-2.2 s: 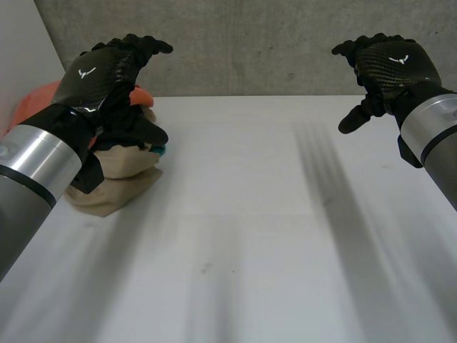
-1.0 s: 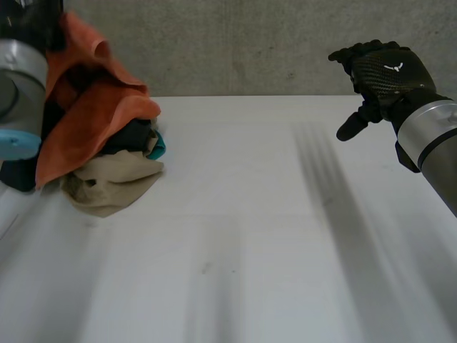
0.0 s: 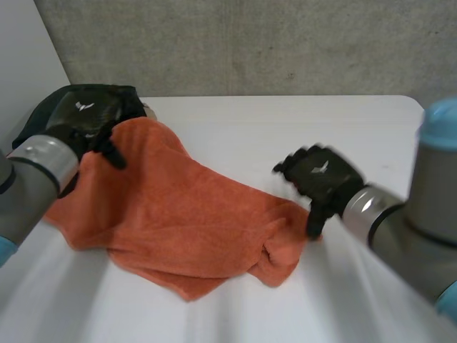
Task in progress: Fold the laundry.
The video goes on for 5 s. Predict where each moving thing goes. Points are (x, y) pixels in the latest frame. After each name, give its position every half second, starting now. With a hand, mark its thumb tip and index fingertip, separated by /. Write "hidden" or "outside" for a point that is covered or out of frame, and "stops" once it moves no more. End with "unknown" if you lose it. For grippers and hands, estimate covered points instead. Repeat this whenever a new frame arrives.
orange towel: (177, 212) (222, 211) (268, 210) (289, 207) (294, 202) (294, 209) (298, 203) (301, 197) (301, 169) (289, 50) (270, 177)
left robot hand: (124, 166)/(131, 119) (136, 199)/(149, 152) (149, 232)/(166, 185) (155, 247)/(174, 200) (156, 249)/(176, 202) (156, 253)/(176, 206) (154, 222)/(169, 185) (151, 191)/(162, 163) (146, 146)/(154, 127) (134, 47)/(140, 27) (151, 207)/(161, 191)
right robot hand: (312, 237)/(274, 169) (344, 223)/(311, 159) (376, 209)/(347, 149) (384, 210)/(361, 161) (376, 222)/(358, 190) (375, 257)/(360, 221) (378, 221)/(365, 193) (381, 185)/(370, 165) (388, 137)/(379, 122) (409, 41)/(403, 21) (359, 198)/(350, 185)

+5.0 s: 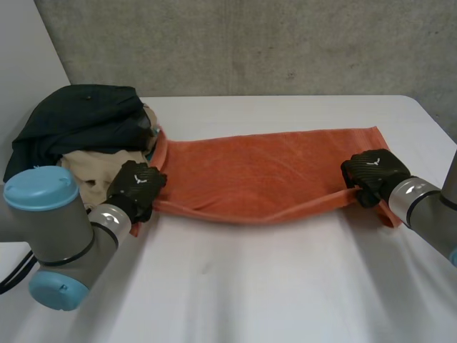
orange towel: (270, 177) (288, 127) (307, 78) (305, 104) (299, 149) (303, 207) (299, 163) (315, 70) (296, 140) (301, 191) (309, 223)
left robot hand: (151, 207)/(161, 191) (149, 120)/(157, 104) (146, 32)/(154, 17) (147, 82)/(155, 67) (149, 167)/(159, 151) (144, 227)/(157, 209) (144, 134)/(155, 110) (145, 73)/(152, 49) (161, 177)/(171, 158) (150, 242)/(164, 223) (153, 255)/(169, 234)
right robot hand: (359, 198)/(350, 185) outside outside outside (438, 192)/(428, 182) outside outside outside (426, 187)/(415, 174) outside (456, 221)/(438, 201)

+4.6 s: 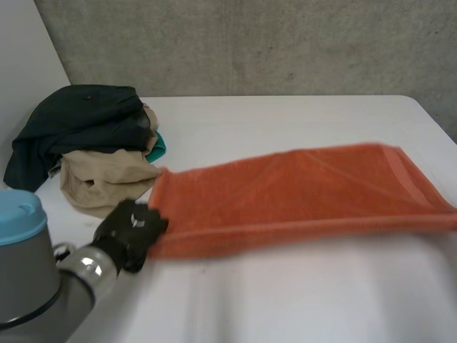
orange towel: (303, 199) (311, 229) (311, 229) (302, 138) (326, 85) (309, 200) (309, 206) (307, 199) (320, 204) (327, 201) (298, 201)
left robot hand: (146, 252)/(161, 232) (154, 256)/(171, 234) (164, 254)/(185, 229) (162, 93)/(174, 66) (164, 91)/(174, 68) (146, 250)/(161, 228) (176, 195)/(187, 177) (182, 172)/(200, 132) (180, 182)/(203, 121) (181, 191)/(204, 125) (186, 197)/(212, 130)
right robot hand: outside (456, 221)/(438, 201) (456, 226)/(436, 206) outside outside outside (431, 156)/(423, 141) (443, 195)/(427, 165) (453, 227)/(430, 184) outside (323, 203)/(303, 174)

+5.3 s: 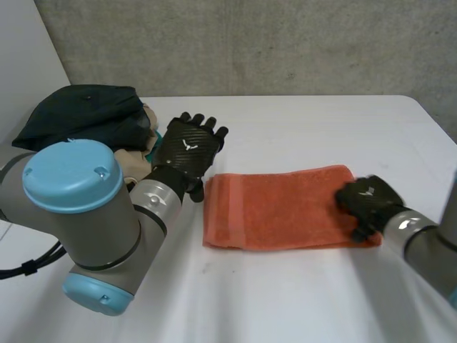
orange towel: (287, 210) (274, 213) (262, 216) (249, 219) (251, 217) (327, 173) (393, 146) (420, 149) (426, 149) stops
dark green shorts: (77, 130) (77, 130) (77, 130) (77, 130) (77, 130) (77, 130) (77, 130) (77, 130) (81, 127) (205, 175) (286, 225)
left robot hand: (198, 199)/(225, 131) (202, 209)/(225, 141) (206, 218)/(225, 151) (210, 227)/(225, 161) (244, 211)/(294, 135) (258, 220)/(322, 141) (205, 173)/(254, 100) (117, 100)/(137, 38) (86, 109)/(94, 79) (200, 155)/(222, 118) (224, 211)/(256, 153)
right robot hand: (356, 238)/(338, 203) (341, 231)/(322, 188) (327, 223)/(306, 174) (313, 216)/(289, 159) (297, 232)/(283, 189) (354, 180)/(351, 156) (399, 133)/(397, 99) (397, 116)/(391, 57) (352, 199)/(320, 136) (372, 196)/(346, 130) (387, 211)/(354, 152)

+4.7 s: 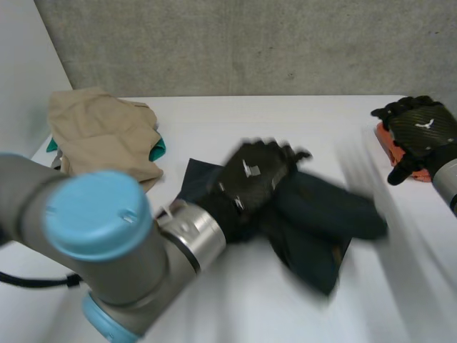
dark green shorts: (282, 216) (289, 231) (265, 162) (240, 92) (246, 136) (257, 193) (260, 198) (277, 217) (294, 236) (299, 226) (302, 209)
left robot hand: (277, 204)/(309, 155) (189, 216)/(221, 152) outside outside outside (177, 109)/(181, 33) (193, 228)/(214, 136) (186, 266)/(205, 207) (179, 304)/(195, 279) (190, 269)/(204, 251) (205, 217)/(218, 198)
right robot hand: (391, 182)/(372, 114) (384, 231)/(342, 178) outside outside outside (328, 104)/(321, 36) (363, 213)/(330, 158) (388, 241)/(358, 200) (413, 269)/(386, 242) (407, 243)/(385, 221) (393, 203)/(376, 183)

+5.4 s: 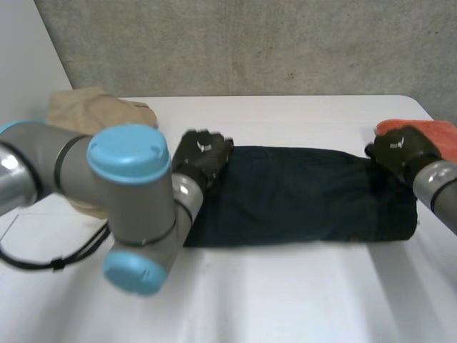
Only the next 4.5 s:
dark green shorts: (303, 196) (300, 177) (300, 177) (346, 191) (310, 196) (304, 200) (302, 199) (298, 198) (294, 197) (375, 77)
left robot hand: (218, 174)/(228, 155) (233, 141)/(247, 90) (221, 159)/(243, 99) (227, 164)/(243, 87) (249, 159)/(270, 85) (264, 192)/(281, 139) (267, 207)/(295, 160) (274, 193)/(327, 131) (281, 179)/(360, 102) (301, 142)/(367, 22)
right robot hand: (381, 171)/(368, 153) (363, 138)/(355, 94) (375, 222)/(363, 182) (441, 157)/(431, 141) (321, 173)/(298, 122) (330, 190)/(309, 135) (328, 205)/(311, 165) (325, 206)/(310, 174) (322, 207)/(308, 184) (418, 65)/(405, 41)

